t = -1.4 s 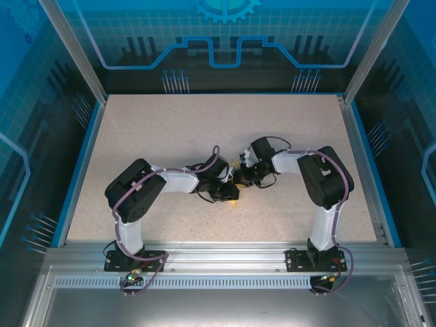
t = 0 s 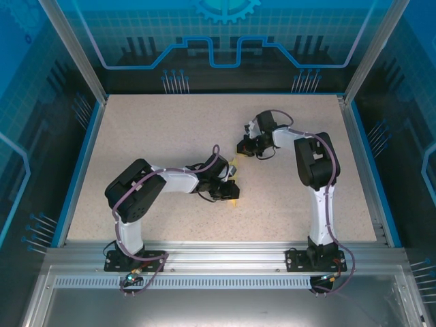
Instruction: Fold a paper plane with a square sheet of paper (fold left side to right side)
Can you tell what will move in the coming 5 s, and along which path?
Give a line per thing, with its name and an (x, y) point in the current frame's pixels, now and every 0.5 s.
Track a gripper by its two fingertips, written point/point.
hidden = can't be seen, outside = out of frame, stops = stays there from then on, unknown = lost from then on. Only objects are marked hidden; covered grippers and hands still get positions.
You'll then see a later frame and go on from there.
yellow paper plane: (233, 178) (232, 179) (231, 179) (230, 179) (235, 179) (238, 180) (238, 180) (238, 180) (238, 180) (237, 179) (237, 140)
robot's left gripper: (236, 198)/(238, 198) (232, 184)/(243, 184) (199, 168)/(215, 166) (194, 173)/(211, 170) (192, 171)/(209, 169) (189, 172)/(208, 169) (184, 173)/(206, 169) stops
robot's right gripper: (237, 153)/(237, 153) (250, 140)/(255, 141) (234, 180)/(248, 180) (236, 179)/(237, 179) (242, 174)/(242, 174) (248, 173)/(258, 174) (235, 191)/(247, 188) (238, 187)/(251, 183) (237, 192)/(247, 189) (239, 186)/(239, 186) (237, 147)/(237, 147)

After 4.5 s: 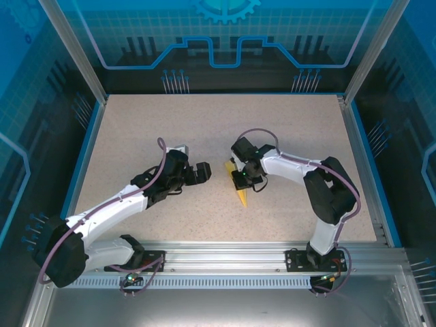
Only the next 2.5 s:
yellow paper plane: (237, 179) (237, 140) (236, 144) stops
robot's left gripper: (184, 173)/(206, 169) (184, 172)/(206, 169) (184, 172)/(206, 171) (183, 174)/(205, 172) (168, 163)/(191, 158) (137, 159)/(163, 155)
robot's right gripper: (239, 187)/(239, 187) (237, 147)/(237, 147) (237, 153)/(238, 153) (233, 153)/(241, 152) (251, 142)/(271, 138) (289, 167)/(314, 167)

